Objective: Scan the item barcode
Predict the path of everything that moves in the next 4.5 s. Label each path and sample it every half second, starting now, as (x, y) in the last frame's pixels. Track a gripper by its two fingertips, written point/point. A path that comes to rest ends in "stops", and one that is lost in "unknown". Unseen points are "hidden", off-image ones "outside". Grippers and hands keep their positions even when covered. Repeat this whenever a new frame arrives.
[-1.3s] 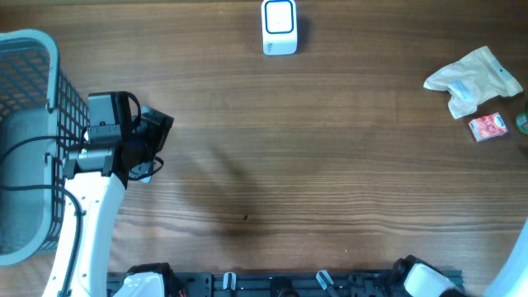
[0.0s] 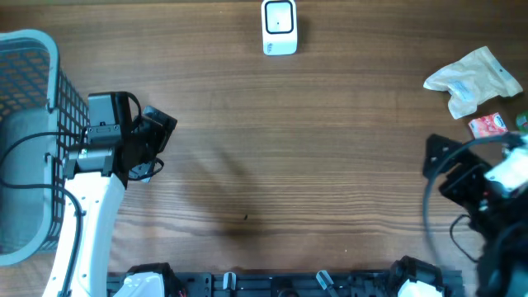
robot's left gripper: (153, 159)/(172, 121) (153, 159)/(172, 121) (153, 159)/(172, 121) (153, 159)/(172, 121) (153, 159)/(172, 121) (127, 163)/(162, 141) (145, 166)/(186, 165) (141, 156)/(183, 157) stops
robot's right gripper: (429, 135)/(466, 157) (379, 156)/(414, 150) (366, 157)/(405, 148) (368, 157)/(410, 147) stops

